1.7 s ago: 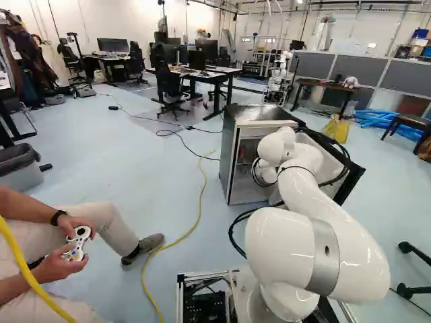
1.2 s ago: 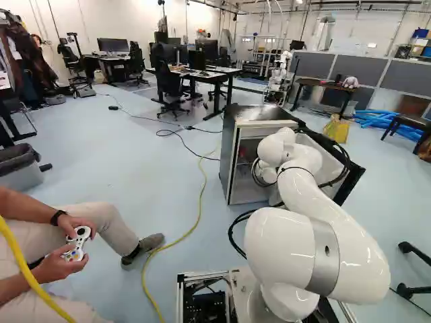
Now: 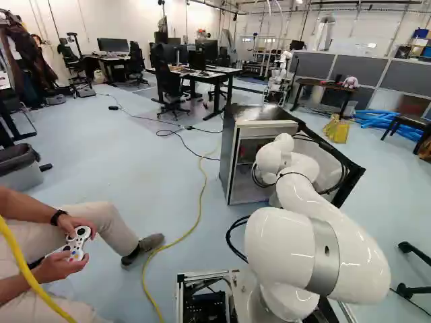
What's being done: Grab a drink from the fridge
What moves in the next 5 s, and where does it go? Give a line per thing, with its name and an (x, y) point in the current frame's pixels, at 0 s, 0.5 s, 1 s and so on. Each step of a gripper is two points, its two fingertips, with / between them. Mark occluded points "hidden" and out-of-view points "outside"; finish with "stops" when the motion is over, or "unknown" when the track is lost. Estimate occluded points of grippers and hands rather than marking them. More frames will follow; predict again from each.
robot's right gripper: (263, 151)/(271, 152) (264, 150)/(270, 151) (265, 151)/(271, 152) (266, 152)/(272, 153) (264, 151)/(270, 152) (261, 150)/(268, 151) (260, 150)/(267, 151) (259, 150)/(267, 151) (259, 147)/(267, 148) (261, 142)/(269, 143) (262, 136)/(270, 137)

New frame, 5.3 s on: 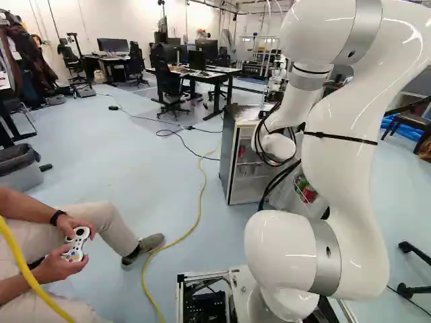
robot's right gripper: (262, 134)/(270, 135) (262, 129)/(270, 130) (262, 124)/(270, 125) (261, 119)/(269, 120) (260, 113)/(268, 113) (259, 110)/(267, 111) (259, 109)/(266, 109) (258, 107)/(265, 107) (258, 108)/(265, 108) (257, 109)/(265, 110) (252, 110)/(273, 111)

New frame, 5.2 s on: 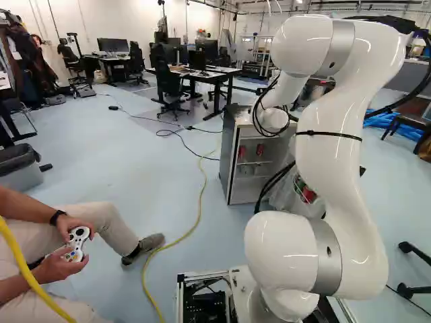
robot's right gripper: (253, 111)/(274, 112) (262, 109)/(285, 111) (277, 112)/(301, 119) (291, 113)/(314, 123) (302, 109)/(326, 121) (310, 113)/(335, 125) (318, 118)/(343, 131) (326, 124)/(352, 138) (334, 130)/(359, 145) (341, 137)/(366, 155) (342, 144)/(367, 163)

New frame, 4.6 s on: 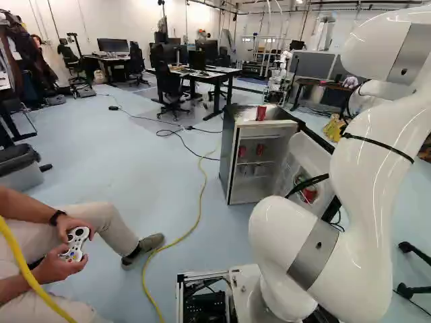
black mini fridge door: (314, 183) (314, 183) (314, 183) (312, 183) (310, 184) (304, 184) (295, 184) (287, 183) (279, 182) (275, 182) (272, 181)
robot's right gripper: (343, 139)/(367, 157) (342, 144)/(367, 164) (340, 145)/(365, 165) (337, 147)/(361, 166) (332, 148)/(356, 168) (326, 149)/(351, 169) (319, 150)/(344, 170) (312, 150)/(337, 170) (304, 151)/(329, 170) (295, 151)/(320, 170) (286, 149)/(311, 166)

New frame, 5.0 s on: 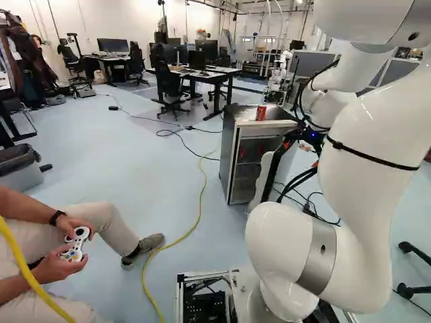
black mini fridge door: (272, 181) (270, 180) (268, 179) (267, 178) stops
robot's right gripper: (286, 149)/(311, 166) (278, 146)/(303, 162) (275, 145)/(300, 161) (282, 147)/(309, 160) (284, 151)/(314, 158) (282, 152)/(310, 153) (277, 152)/(301, 148) (275, 152)/(299, 147) (272, 151)/(295, 146) (269, 150)/(292, 144) (266, 148)/(289, 142)

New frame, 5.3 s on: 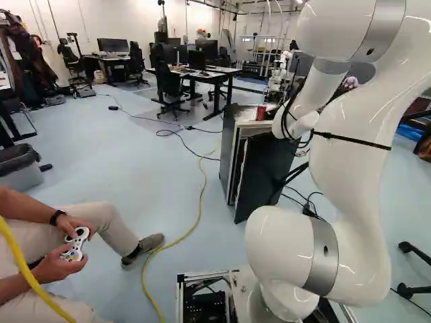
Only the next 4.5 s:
black mini fridge door: (265, 174) (264, 172) (264, 171) (263, 170) (263, 168) stops
robot's right gripper: (264, 147)/(287, 141) (262, 145)/(284, 139) (260, 144)/(281, 137) (257, 142)/(278, 136) (255, 141)/(275, 134) (253, 139)/(273, 133) (253, 139)/(273, 132) (253, 139)/(272, 132) (255, 142)/(275, 135) (256, 140)/(278, 135)

